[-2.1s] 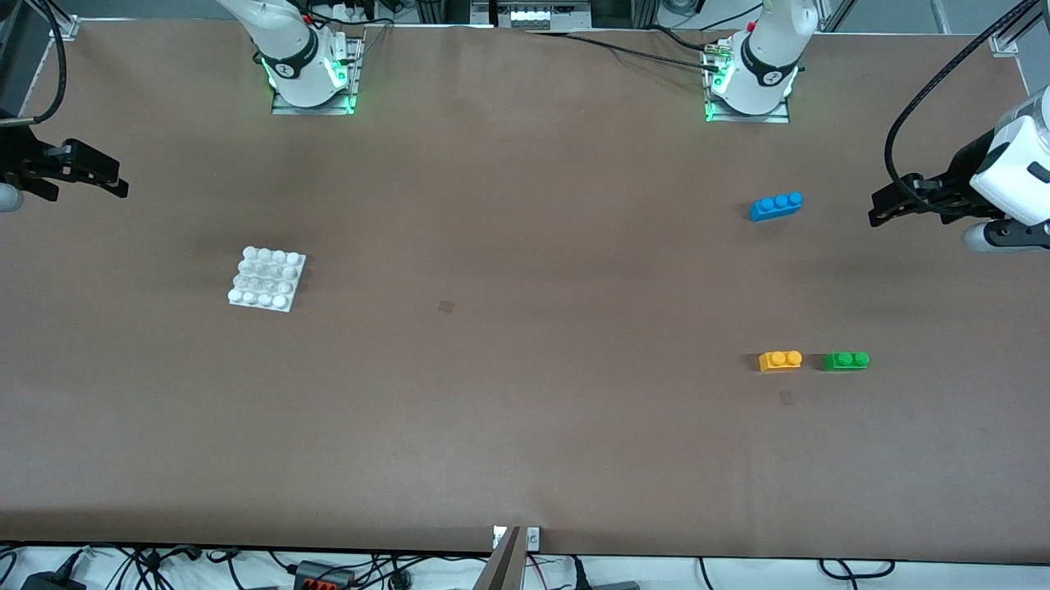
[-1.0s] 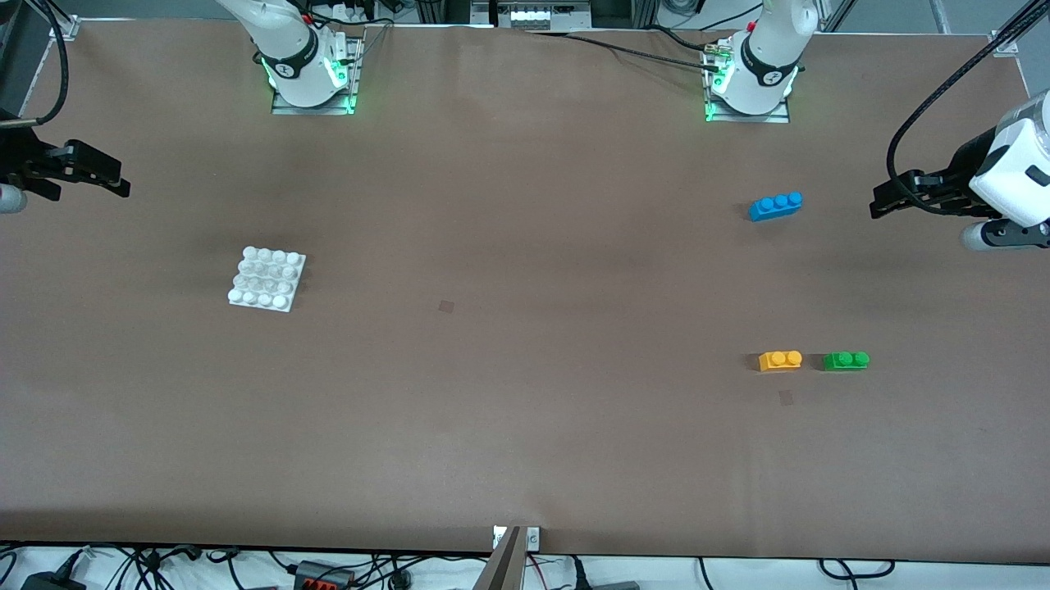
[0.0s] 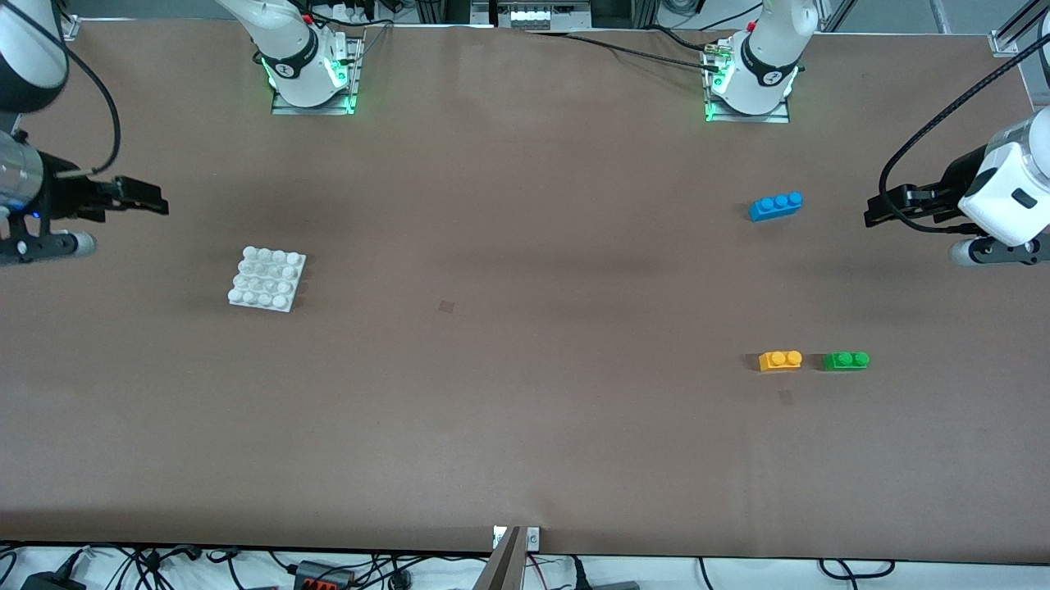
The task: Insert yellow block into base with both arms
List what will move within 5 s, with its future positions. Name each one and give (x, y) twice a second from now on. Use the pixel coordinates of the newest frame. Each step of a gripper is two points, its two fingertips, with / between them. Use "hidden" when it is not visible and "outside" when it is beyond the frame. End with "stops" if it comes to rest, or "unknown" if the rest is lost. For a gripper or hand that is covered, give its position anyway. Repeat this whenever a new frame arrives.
white studded base: (267, 279) (267, 279) (267, 279) (267, 279) (266, 279) (269, 279) (298, 277) (368, 274) (450, 272) (512, 270) (545, 270)
robot's left gripper: (867, 220)/(930, 217) (865, 226)/(927, 222) (825, 302)/(879, 299) (801, 353)/(850, 356) (784, 369)/(830, 375) (776, 369)/(820, 374) (767, 359)/(810, 365) (765, 358)/(807, 363) (762, 357)/(804, 362) stops
robot's right gripper: (106, 215)/(164, 208) (181, 254)/(232, 255) (232, 264)/(275, 266) (234, 263)/(268, 265) (231, 272)/(263, 273) (236, 273)/(263, 274) (264, 276)/(290, 274) (335, 275)/(359, 272) (421, 277)/(444, 271) (481, 274)/(505, 270) (516, 272)/(540, 269)

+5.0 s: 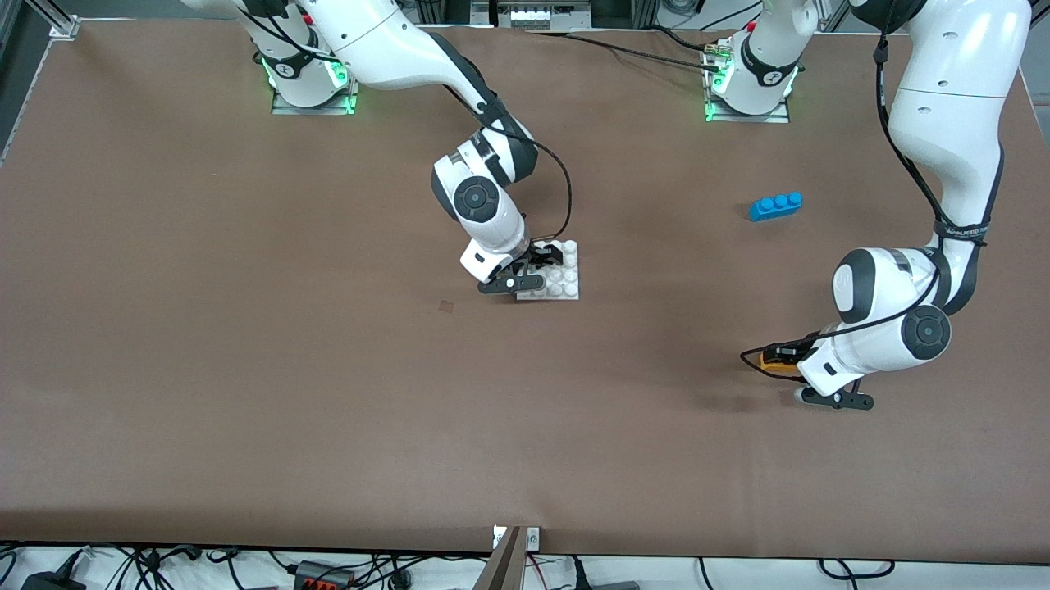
yellow block: (779, 361) (779, 360) (762, 345) (678, 311) hidden hidden hidden hidden hidden hidden hidden
robot's left gripper: (765, 359)/(797, 363) (765, 359)/(794, 363) (749, 343)/(781, 349) (650, 305)/(684, 310) (554, 281)/(586, 283) (532, 276)/(563, 276) (535, 264)/(565, 261) stops
robot's right gripper: (517, 272)/(541, 270) (488, 280)/(528, 277) (351, 256)/(405, 250) (204, 254)/(266, 245) (116, 222)/(178, 215) (78, 201)/(140, 197) (69, 181)/(134, 177) stops

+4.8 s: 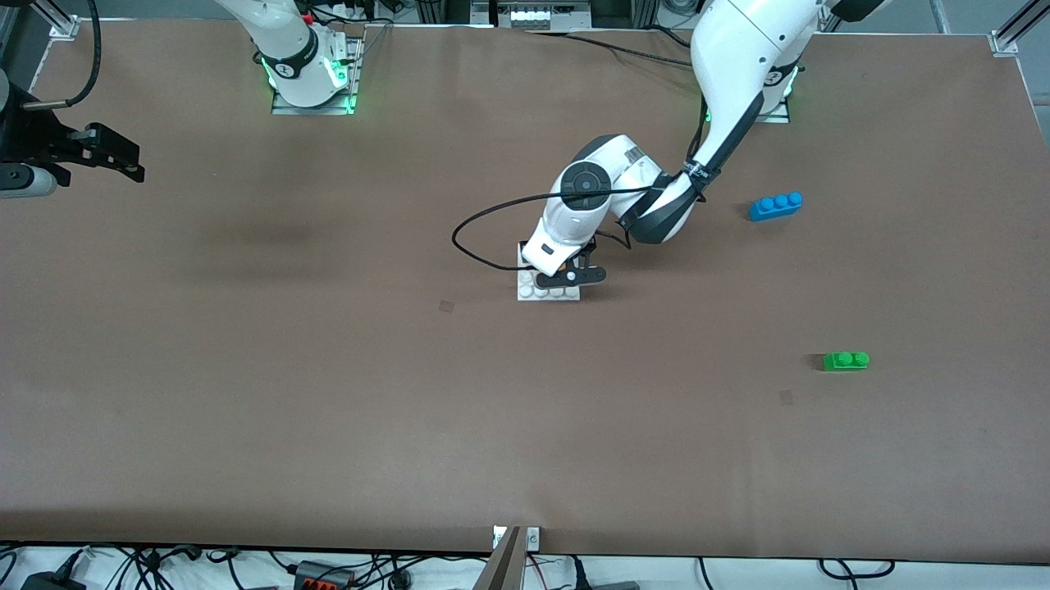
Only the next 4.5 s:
robot's left gripper: (535, 261)/(564, 258) (532, 255)/(561, 253) (533, 256)/(562, 254) (531, 258)/(567, 255) (563, 288)/(607, 280) (710, 317)/(759, 305) (832, 283)/(887, 269) (870, 248)/(928, 233) (857, 240)/(918, 232) (859, 239)/(919, 232)

